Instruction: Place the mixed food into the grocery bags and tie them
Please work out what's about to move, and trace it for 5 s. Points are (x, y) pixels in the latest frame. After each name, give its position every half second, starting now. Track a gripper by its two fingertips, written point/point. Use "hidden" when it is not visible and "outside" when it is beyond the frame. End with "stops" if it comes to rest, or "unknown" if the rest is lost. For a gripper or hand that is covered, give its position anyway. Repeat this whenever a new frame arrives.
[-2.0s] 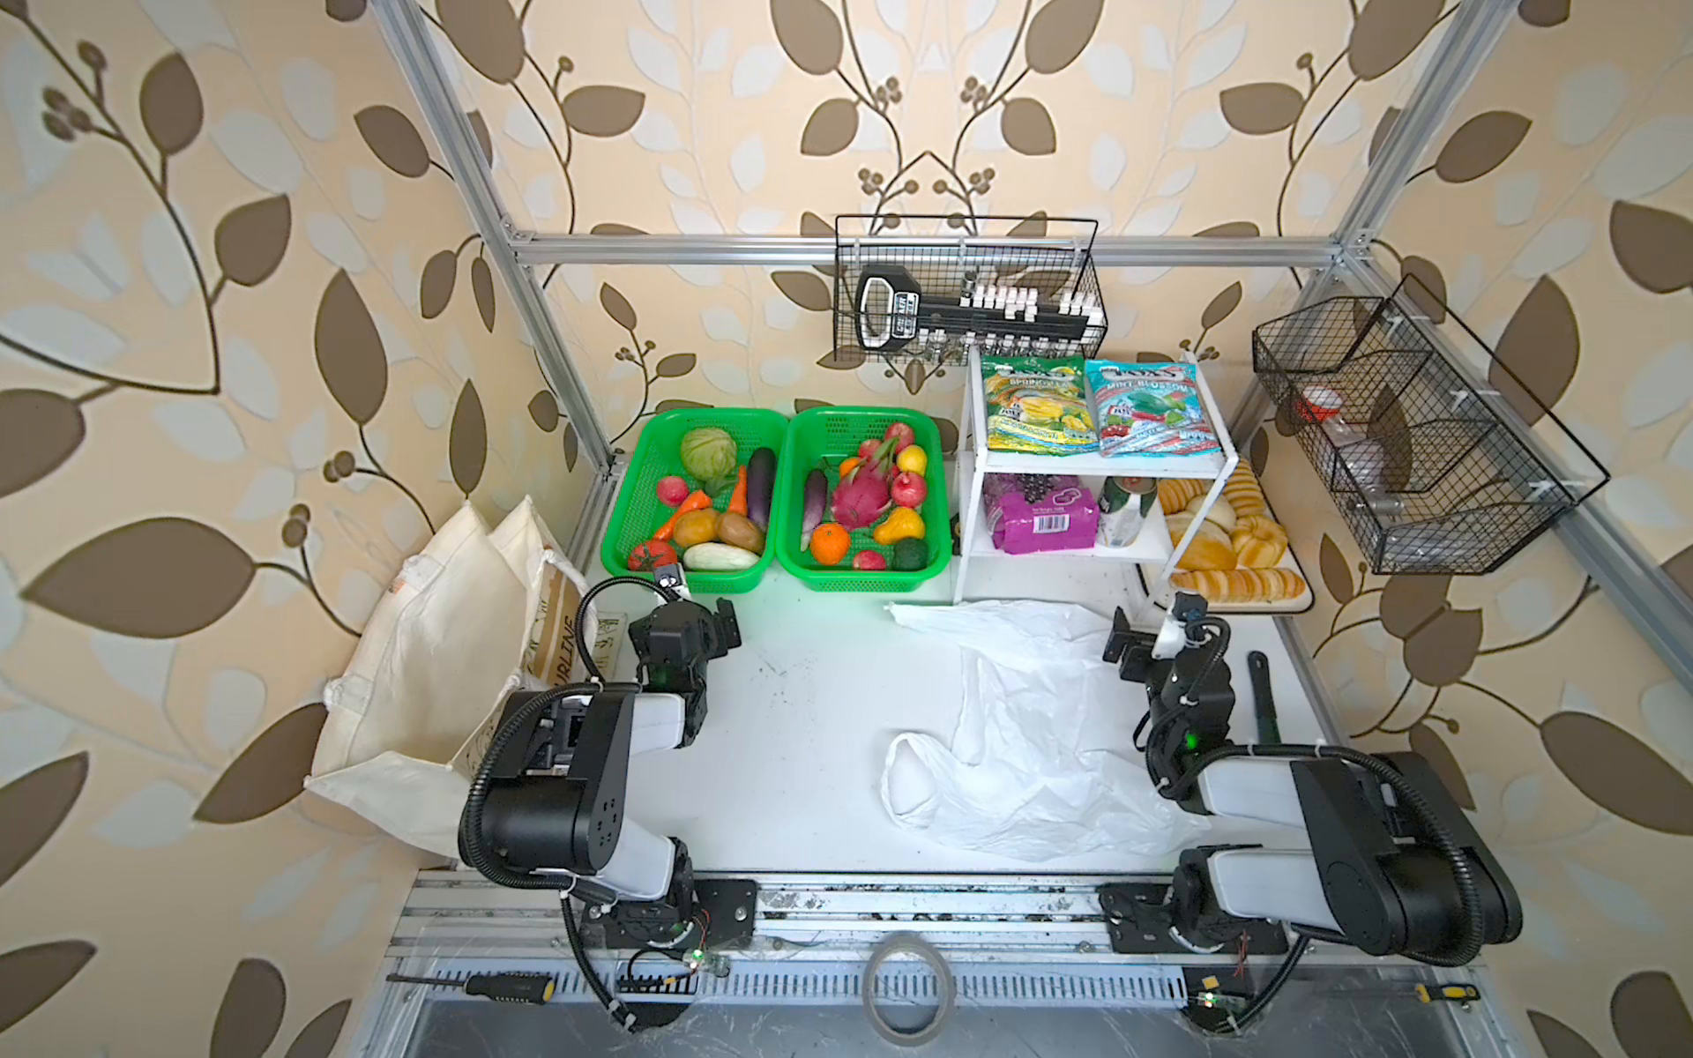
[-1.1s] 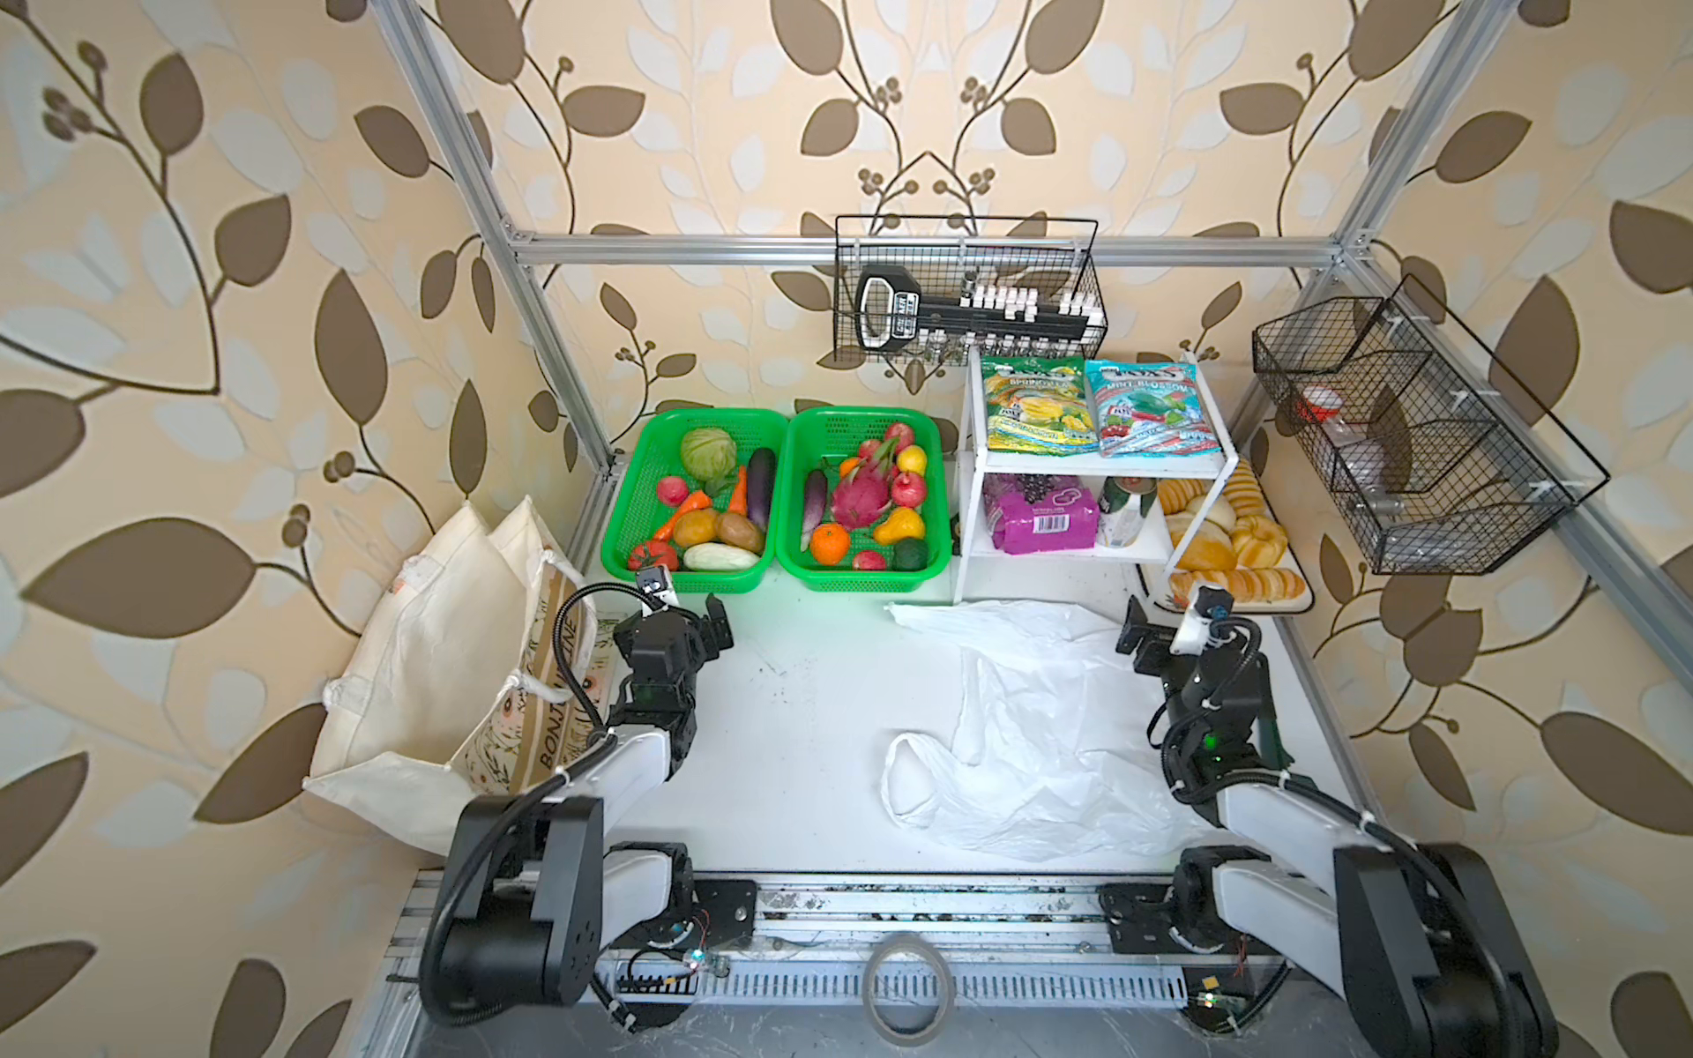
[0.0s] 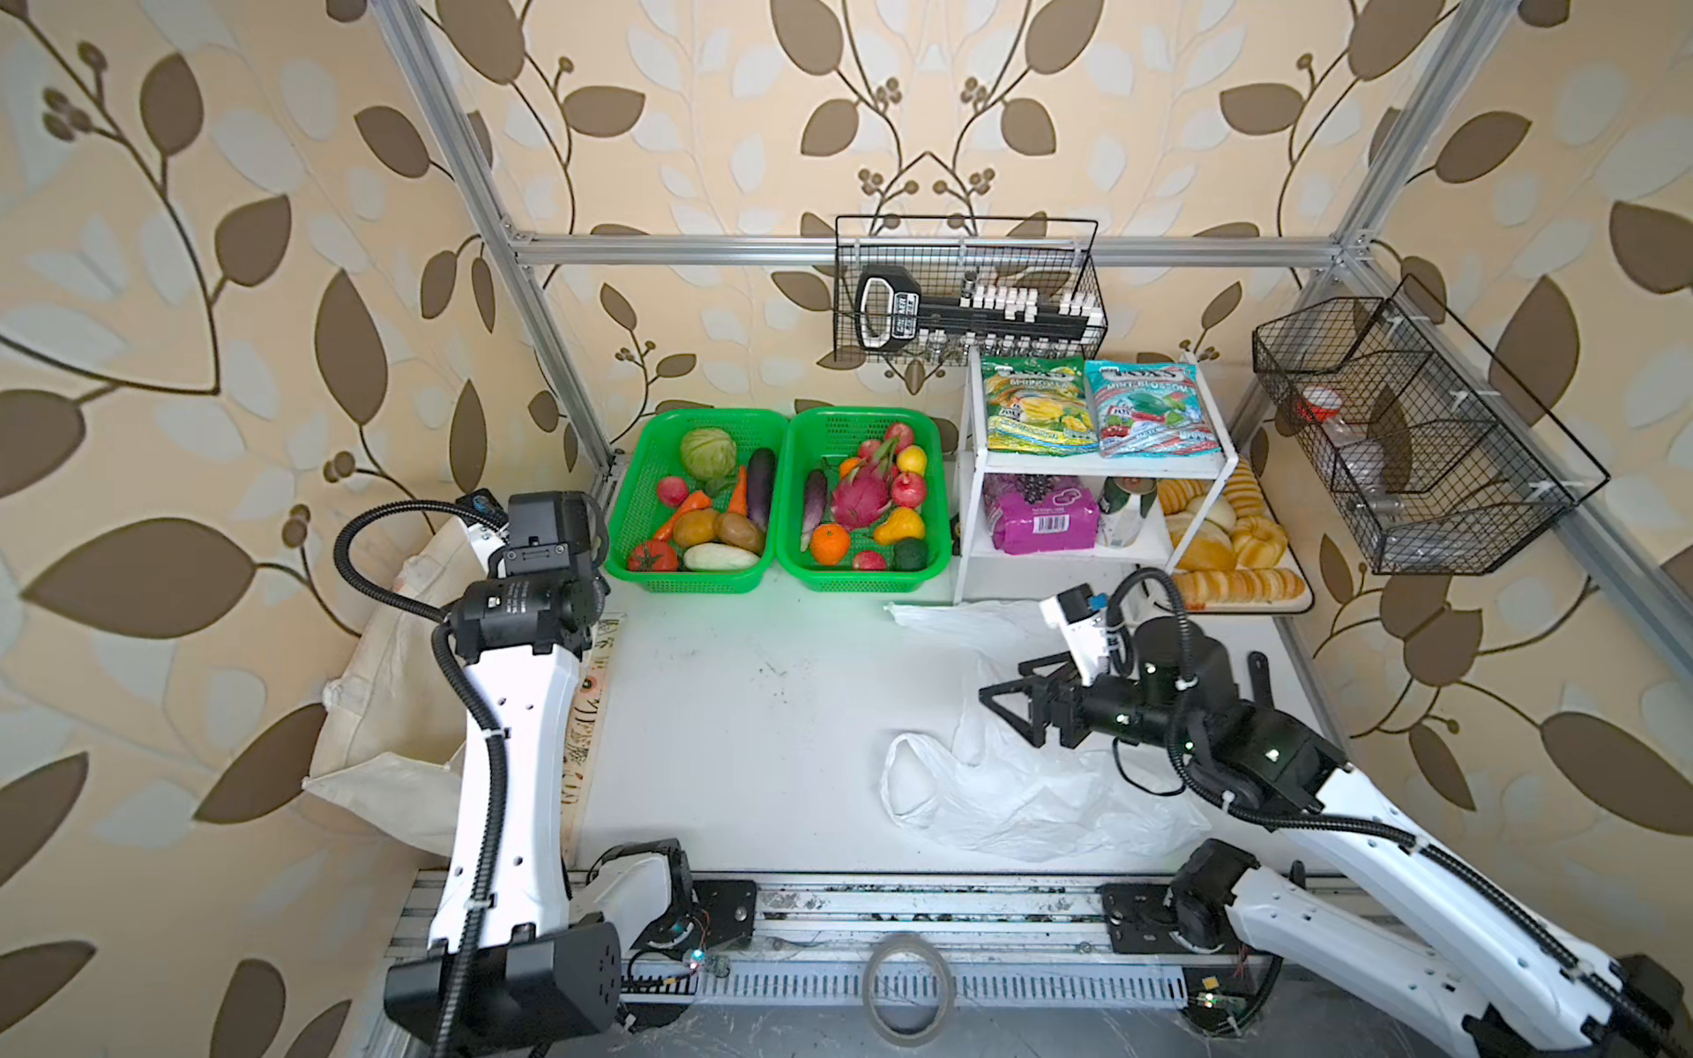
cream canvas tote bag: (458, 682) (465, 682) (517, 686) (635, 698) (742, 696) (819, 695) (826, 692) (828, 691) (839, 683) stops
white plastic bag: (1048, 735) (1048, 735) (1048, 735) (1048, 735) (1083, 735) (1112, 739) stops
robot's left gripper: (469, 624)/(553, 579) (503, 639)/(541, 616) (597, 617)/(598, 616) (764, 616)/(765, 615) (875, 614)/(876, 613) (925, 596)/(962, 587) (754, 537)/(837, 526) (673, 642)/(736, 624) (756, 608)/(758, 608) (734, 608)/(757, 600) (687, 577)/(757, 563)
robot's right gripper: (983, 692)/(1020, 670) (948, 715)/(998, 692) (967, 678)/(1020, 665) (961, 675)/(1014, 669) (1049, 706)/(1096, 735) (1116, 667)/(1158, 706) (981, 649)/(1022, 649) (912, 630)/(950, 627) (896, 645)/(897, 645) (913, 623)/(924, 620) (1042, 542)/(1090, 543)

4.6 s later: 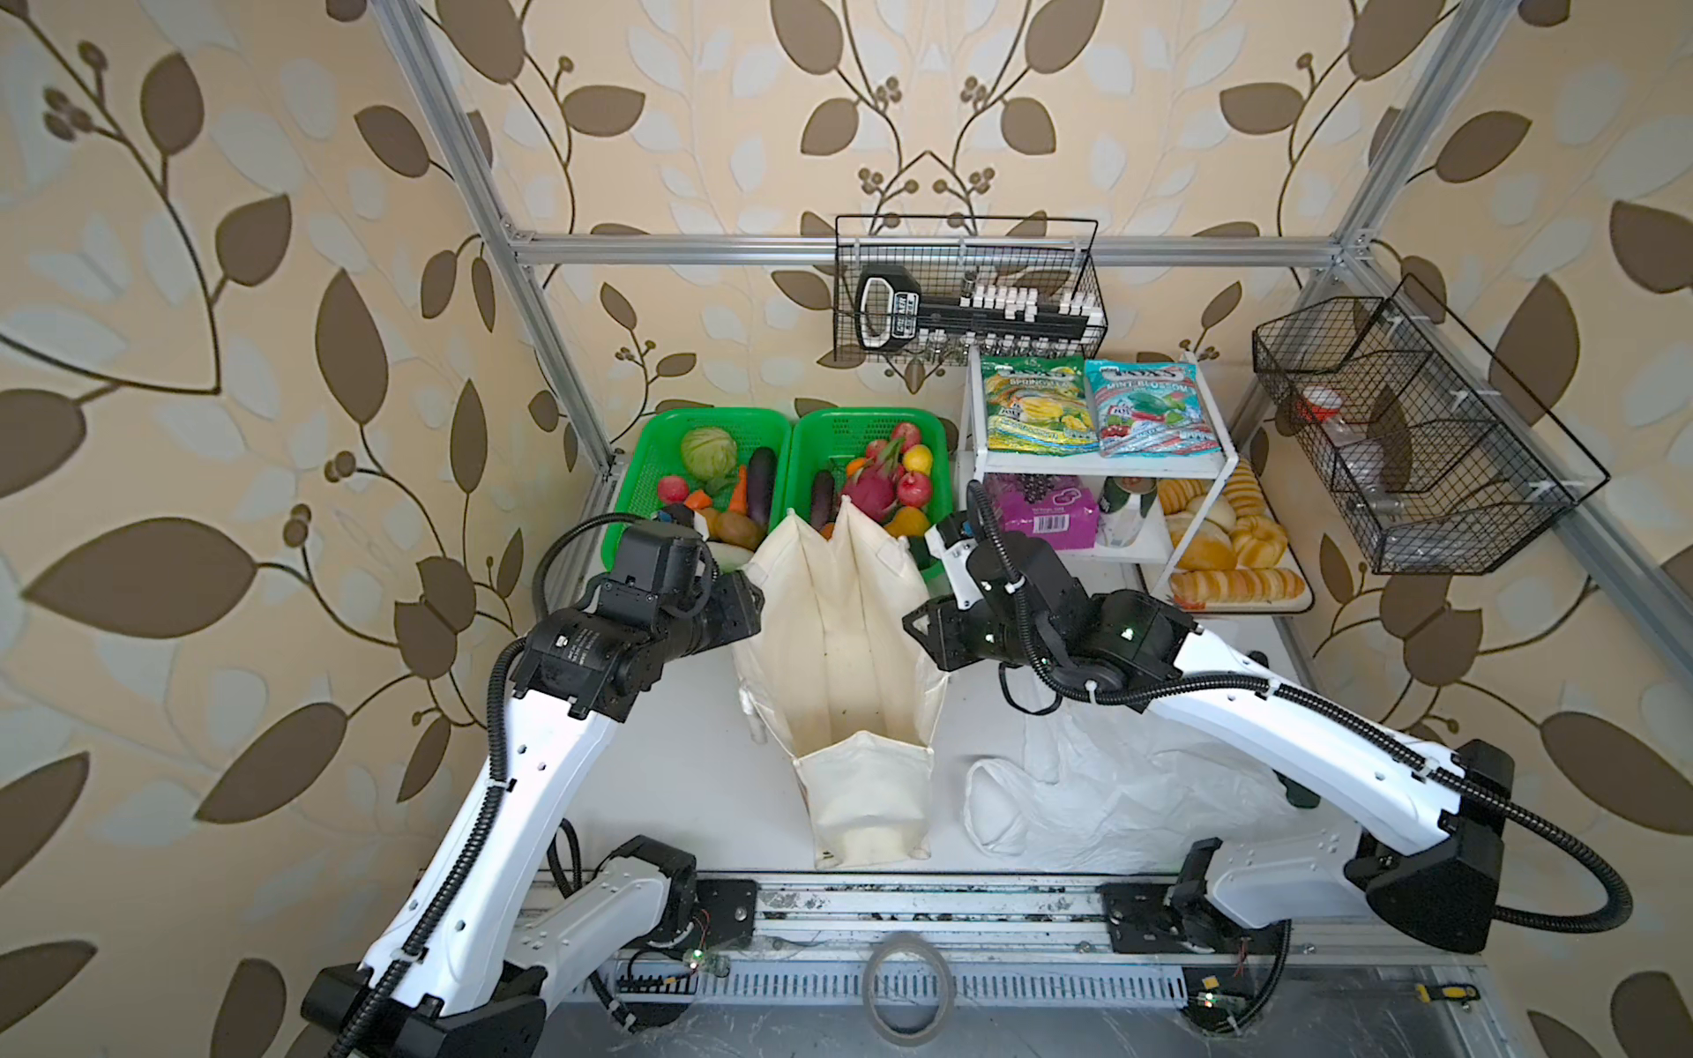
green drink can: (1119, 505) (1119, 505) (1119, 505) (1119, 505) (1119, 505) (1119, 505) (1119, 505) (1131, 522) (1117, 561) (1028, 595) (991, 609)
robot's left gripper: (726, 608)/(761, 597) (691, 572)/(761, 559) (758, 561)/(817, 550) (760, 561)/(820, 556) (756, 562)/(817, 562) (749, 564)/(813, 564) (747, 569)/(812, 568) (742, 569)/(807, 569) (754, 549)/(814, 549) (871, 561)/(942, 603) (903, 554)/(967, 610)
robot's right gripper: (906, 622)/(926, 617) (1084, 535)/(1134, 541) (1119, 564)/(1158, 564) (1115, 535)/(1159, 529) (1097, 532)/(1143, 525) (1094, 516)/(1142, 510) (1092, 508)/(1136, 503) (1101, 531)/(1145, 526) (1083, 582)/(1125, 562) (970, 648)/(990, 600) (941, 664)/(956, 611)

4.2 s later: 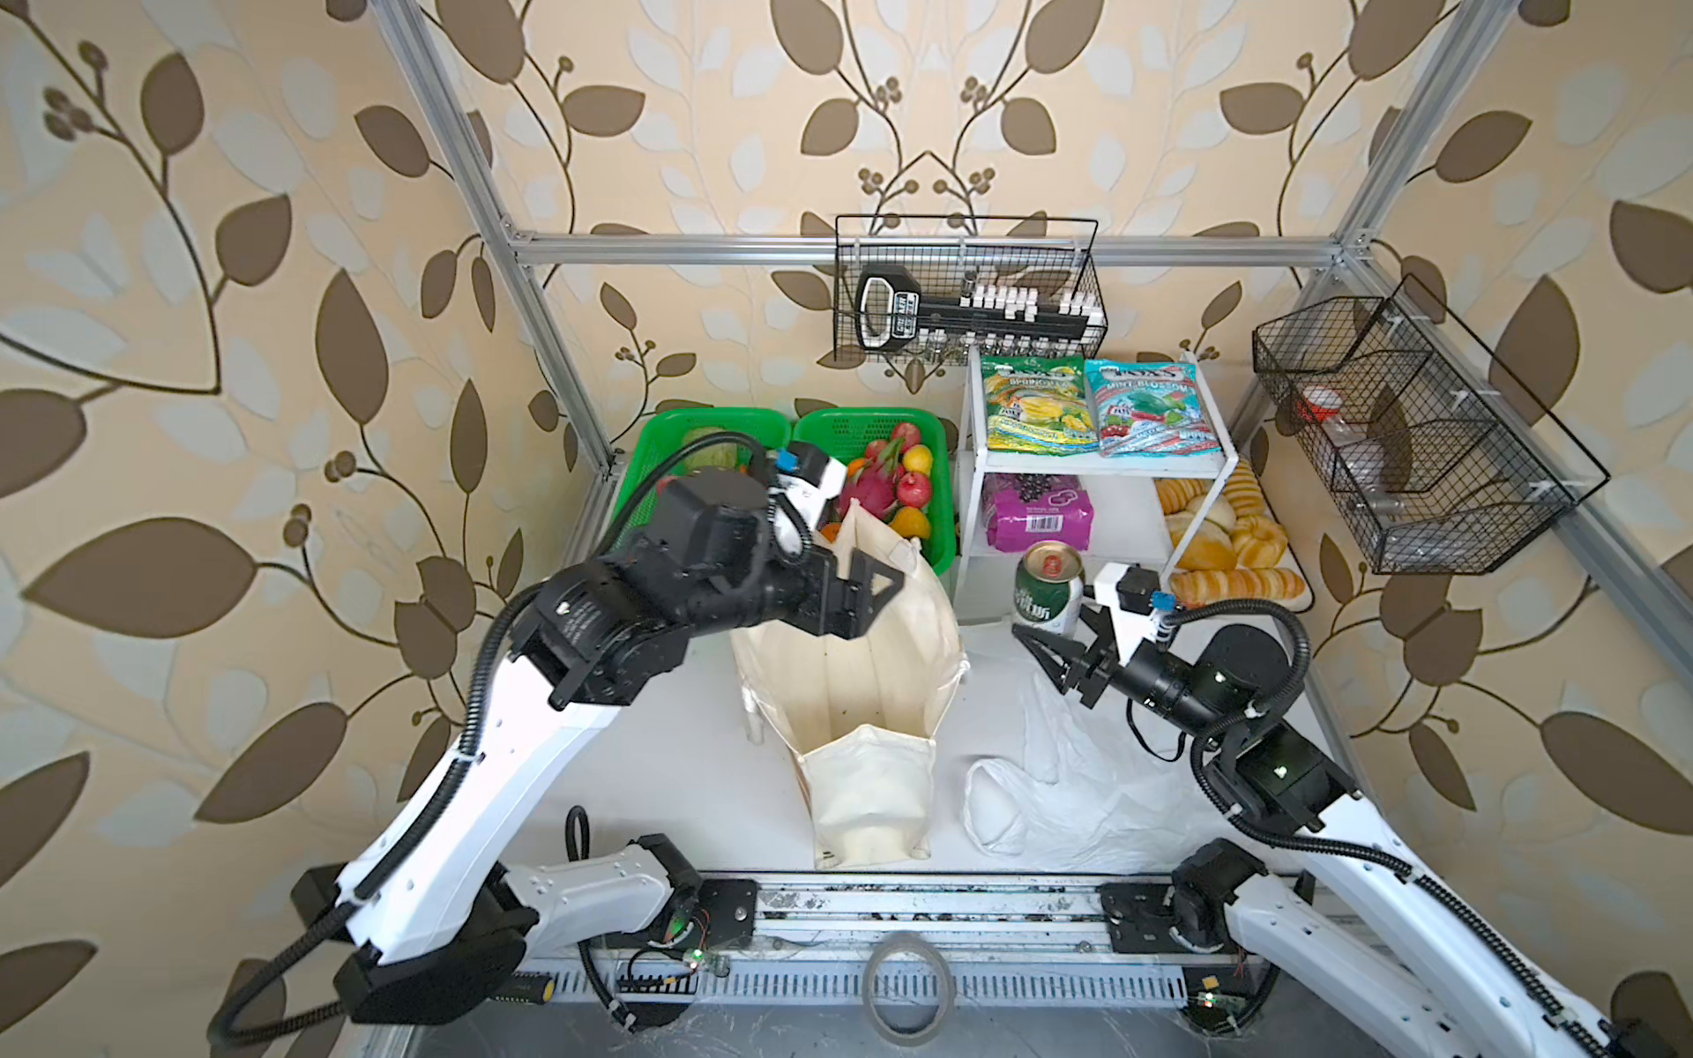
green drink can: (1048, 587) (1011, 601) (973, 615) (936, 630) (933, 630) (931, 630) hidden hidden hidden (854, 645) (854, 651)
robot's left gripper: (835, 559)/(901, 582) (889, 556)/(955, 606) (911, 566)/(970, 623) (916, 586)/(963, 636) (915, 593)/(960, 643) (923, 601)/(959, 643) (821, 556)/(873, 583) (802, 589)/(853, 603) (808, 600)/(858, 602) (823, 630)/(872, 630) (833, 623)/(882, 623)
robot's right gripper: (1018, 623)/(1047, 587) (949, 662)/(966, 612) (937, 674)/(950, 619) (934, 679)/(947, 623) (931, 674)/(946, 617) (930, 676)/(944, 619) (954, 604)/(991, 557) (920, 591)/(961, 582) (926, 587)/(935, 587) (939, 591)/(941, 591) (940, 589)/(942, 589)

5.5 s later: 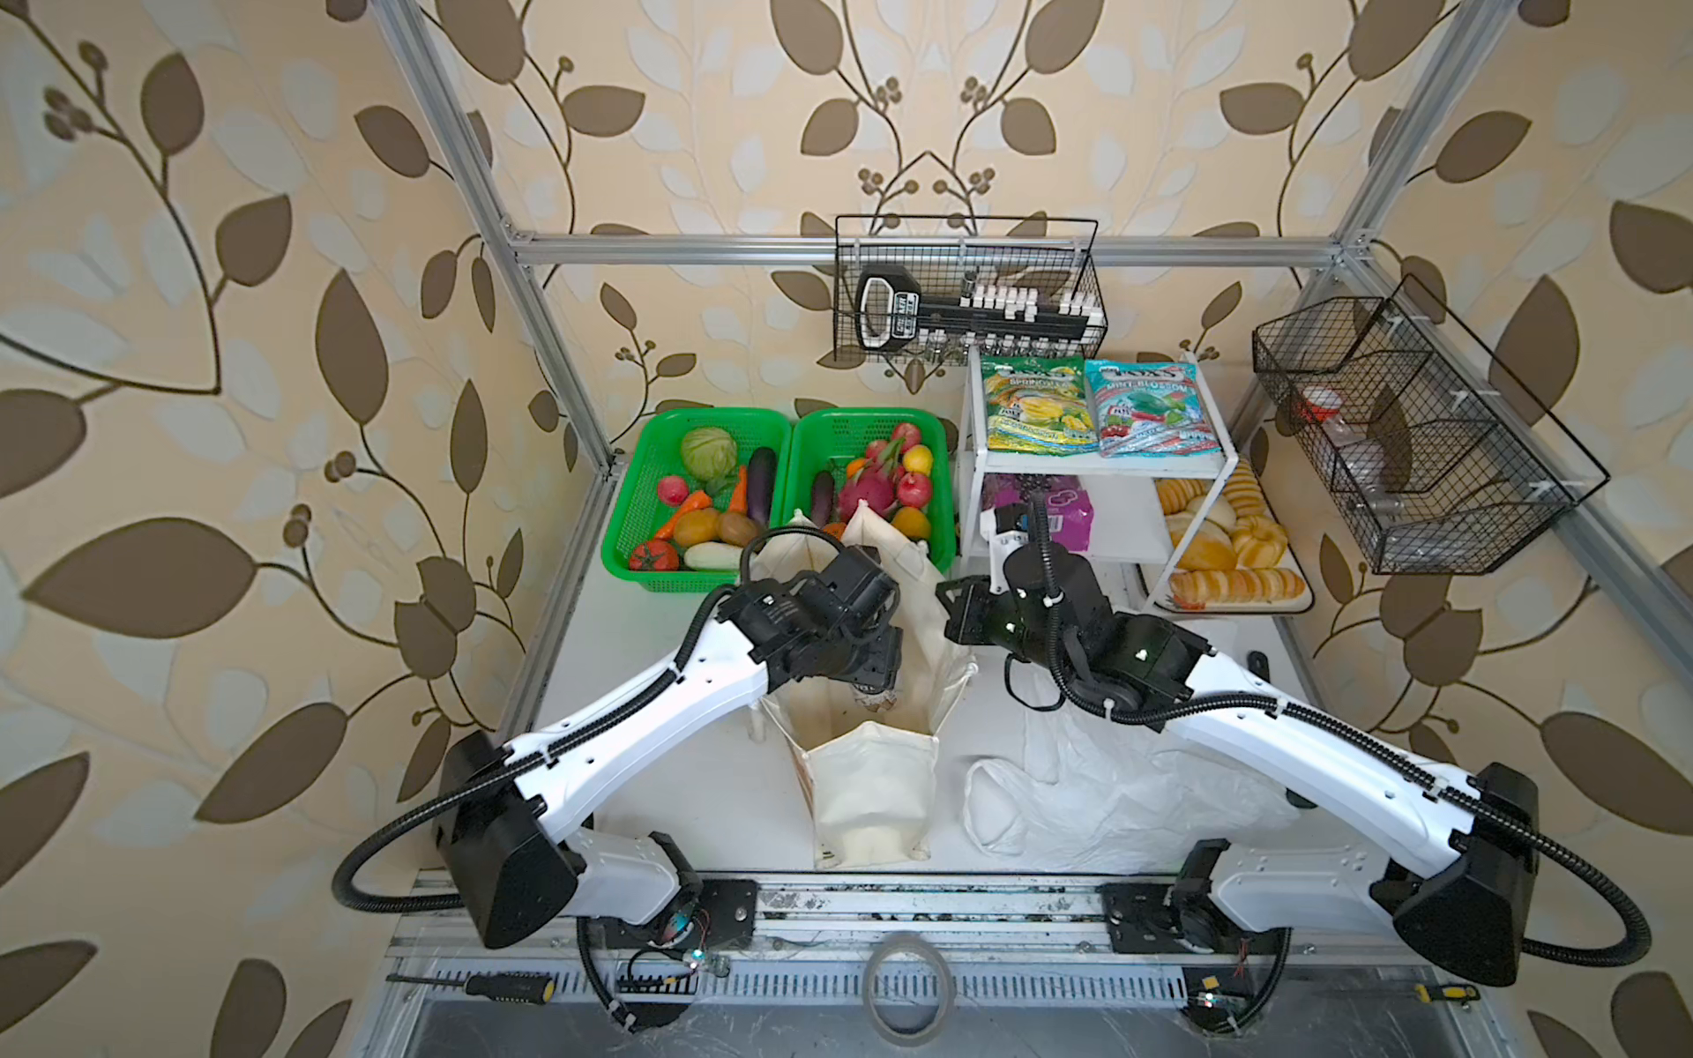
green drink can: (873, 677) (855, 635) (858, 646) (860, 655) stops
robot's left gripper: (847, 651)/(894, 659) (826, 607)/(873, 604) (840, 634)/(885, 631) (835, 632)/(880, 630) (836, 634)/(880, 632) (837, 635)/(881, 633) (838, 641)/(883, 641) (836, 612)/(899, 610) (828, 600)/(899, 600) (819, 577)/(892, 582) (742, 574)/(823, 578)
robot's right gripper: (940, 589)/(941, 589) (947, 593)/(949, 593) (951, 593)/(952, 593) (947, 594)/(948, 594) (949, 595)/(950, 596) (955, 595)/(957, 595) (957, 589)/(964, 590) (958, 581)/(981, 584) (1003, 567)/(1030, 575) (1092, 564)/(1109, 584) (1084, 523)/(1107, 546)

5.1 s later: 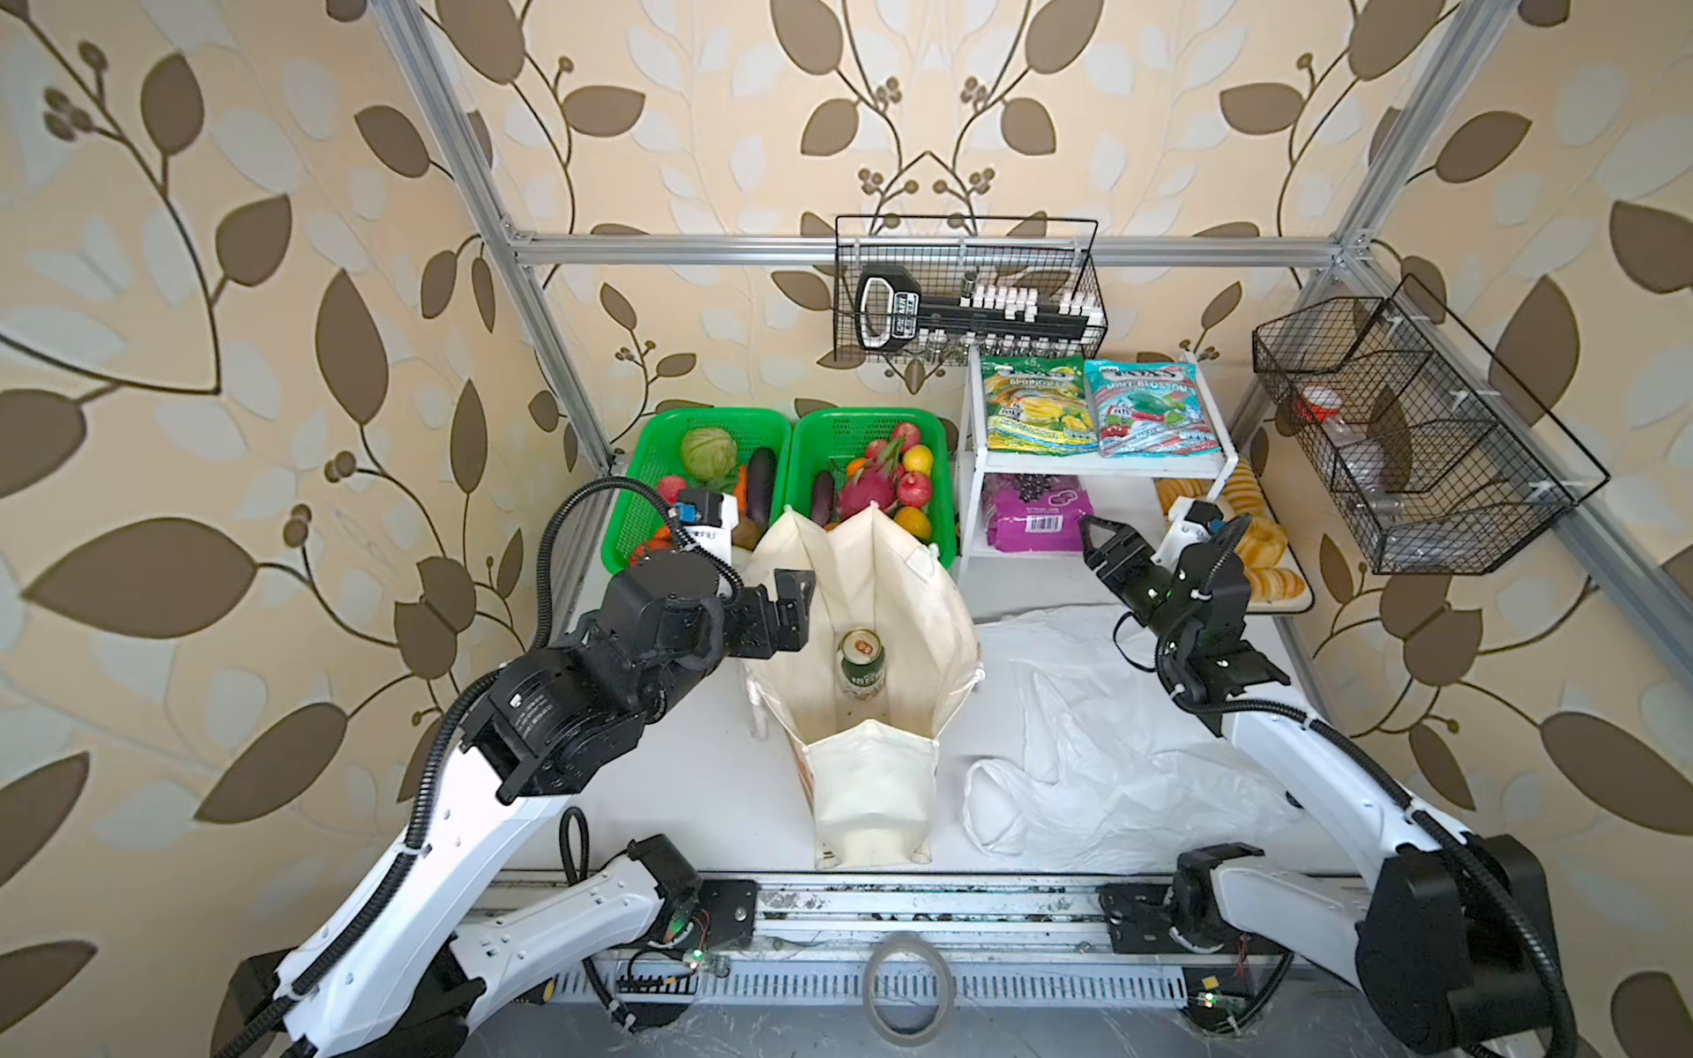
purple grape candy packet: (1037, 510) (1037, 510) (1055, 524) (1058, 526) (1058, 533) (1071, 565) (1091, 565) (1015, 584) (942, 625) (884, 666) (866, 701)
robot's left gripper: (728, 575)/(811, 577) (684, 585)/(768, 578) (683, 590)/(767, 583) (682, 591)/(767, 583) (679, 595)/(764, 587) (678, 627)/(759, 609) (687, 660)/(763, 637) (740, 665)/(764, 657) (758, 660)/(765, 658) stops
robot's right gripper: (1084, 520)/(1107, 543) (1066, 511)/(1086, 527) (1104, 549)/(1109, 552) (1083, 534)/(1115, 556) (1080, 535)/(1091, 542) (1098, 568)/(1099, 569) (1122, 579)/(1123, 580) (1079, 575)/(1079, 576) (931, 610)/(932, 610) (904, 671)/(906, 670) (863, 721)/(865, 720)

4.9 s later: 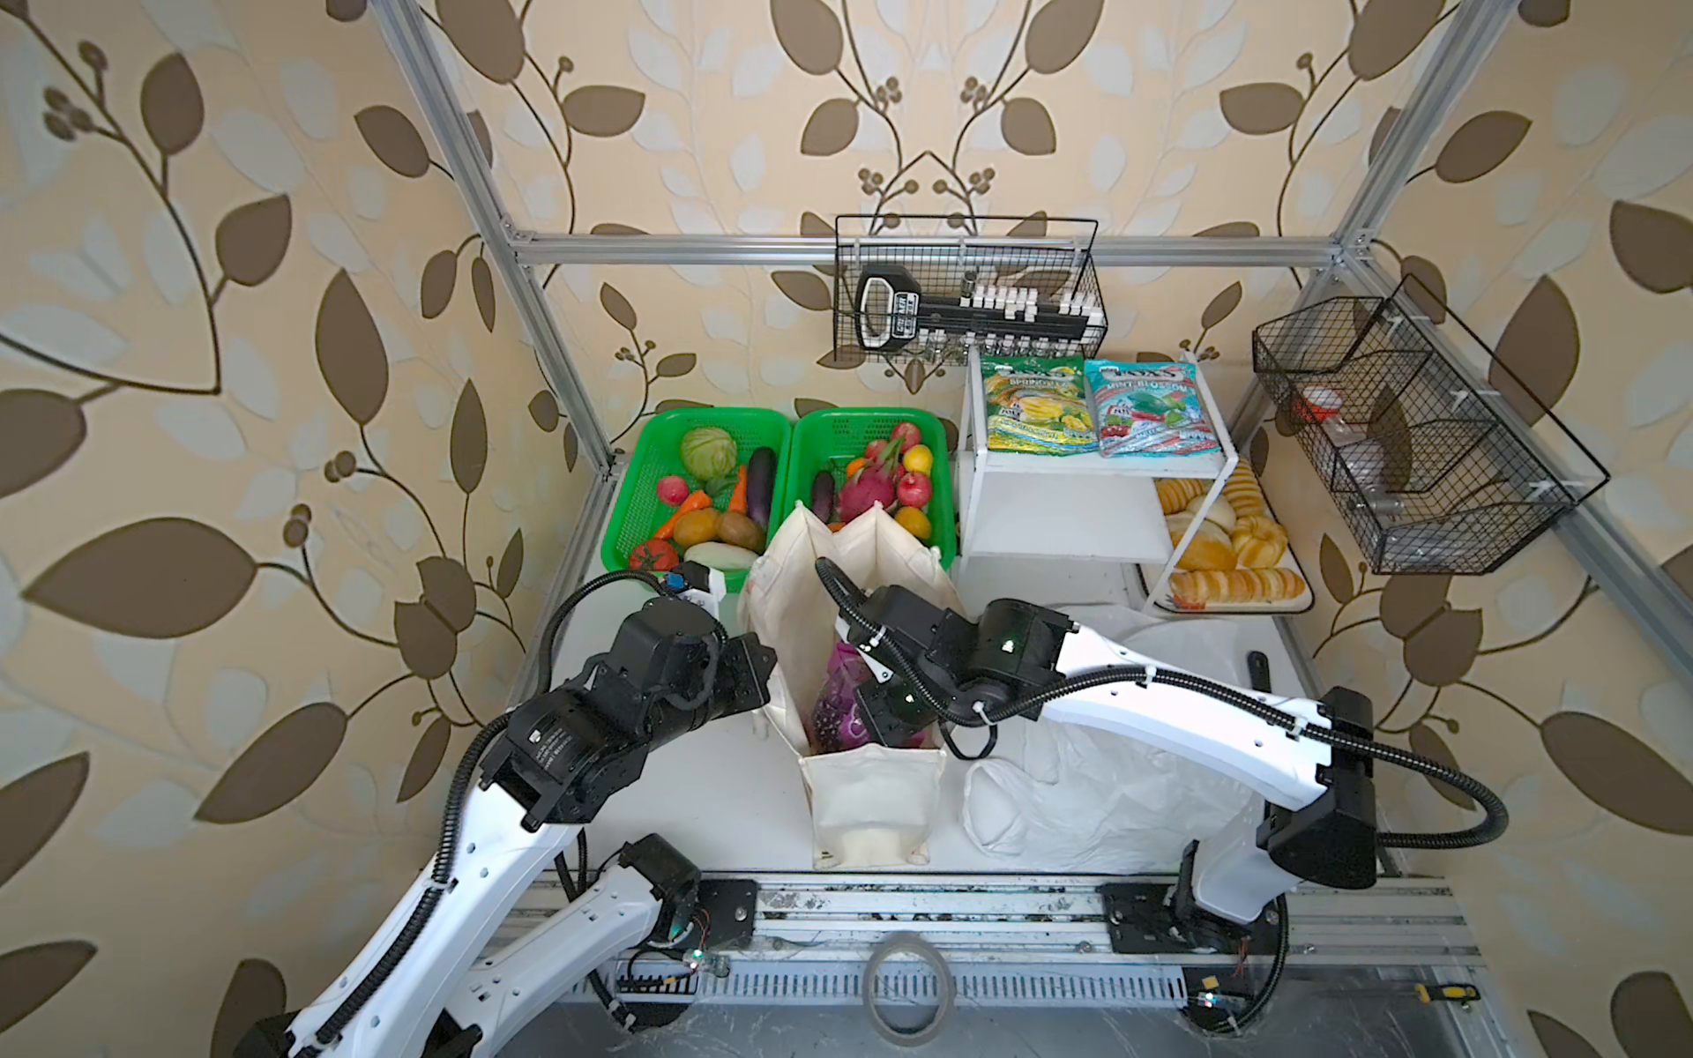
robot's left gripper: (770, 655)/(772, 655) (769, 655)/(772, 655) (763, 653)/(766, 653) (759, 653)/(762, 652) (751, 652)/(754, 651) (723, 648)/(765, 638) (693, 648)/(751, 638) (686, 649)/(745, 640) (685, 648)/(744, 638) (687, 640)/(746, 630) (688, 631)/(749, 620)
robot's right gripper: (867, 715)/(869, 714) (843, 748)/(861, 739) (834, 722)/(855, 711) (839, 758)/(851, 750) (940, 569)/(962, 559) (1145, 466)/(1168, 486) (1183, 438)/(1199, 467) (1182, 428)/(1193, 457) (1189, 451)/(1189, 453) (1193, 475)/(1199, 491) (1161, 453)/(1170, 492)

